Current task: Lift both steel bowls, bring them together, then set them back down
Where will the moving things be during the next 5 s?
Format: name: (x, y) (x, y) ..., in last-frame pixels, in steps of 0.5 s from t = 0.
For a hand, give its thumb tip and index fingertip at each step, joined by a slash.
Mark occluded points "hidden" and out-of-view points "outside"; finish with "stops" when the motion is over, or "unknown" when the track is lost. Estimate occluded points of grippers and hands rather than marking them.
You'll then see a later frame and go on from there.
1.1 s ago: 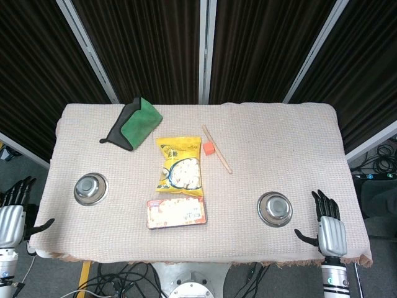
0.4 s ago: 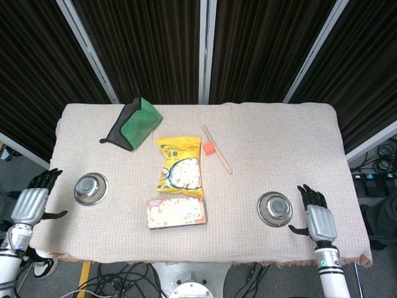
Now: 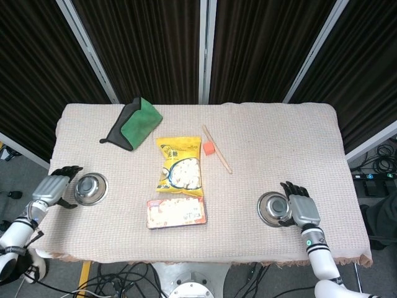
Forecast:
steel bowl: (91, 189) (91, 189) (91, 196) (90, 186) (96, 156) (122, 165) (136, 170) (133, 169) (141, 169) (141, 169) (91, 181)
steel bowl: (275, 209) (274, 208) (274, 207) (279, 198) (262, 165) (200, 161) (163, 173) (169, 168) (158, 171) (158, 172) (220, 179)
left robot hand: (77, 206)/(82, 168) (86, 206)/(97, 170) (92, 208)/(99, 182) (91, 199)/(96, 173) (104, 174)/(97, 136) (125, 183)/(120, 146) (138, 190)/(136, 151) (137, 191)/(133, 150) (143, 191)/(140, 150) (143, 191)/(140, 150) (94, 198)/(91, 165)
right robot hand: (279, 222)/(280, 183) (274, 221)/(273, 184) (272, 219)/(272, 186) (276, 212)/(280, 182) (256, 182)/(270, 153) (202, 180)/(207, 145) (166, 191)/(162, 155) (171, 186)/(167, 150) (160, 189)/(156, 153) (160, 191)/(155, 153) (219, 197)/(221, 162)

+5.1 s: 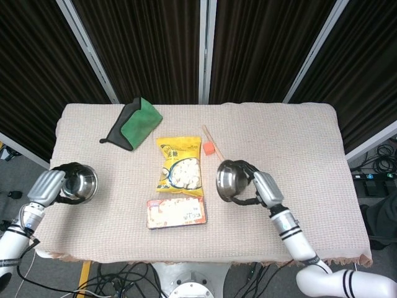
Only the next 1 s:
steel bowl: (81, 183) (86, 189) (102, 186)
steel bowl: (232, 180) (270, 205) (257, 201)
left robot hand: (84, 199)/(81, 168) (85, 202)/(91, 172) (85, 201)/(89, 160)
right robot hand: (231, 198)/(234, 164) (269, 220)/(272, 189) (272, 217)/(280, 175)

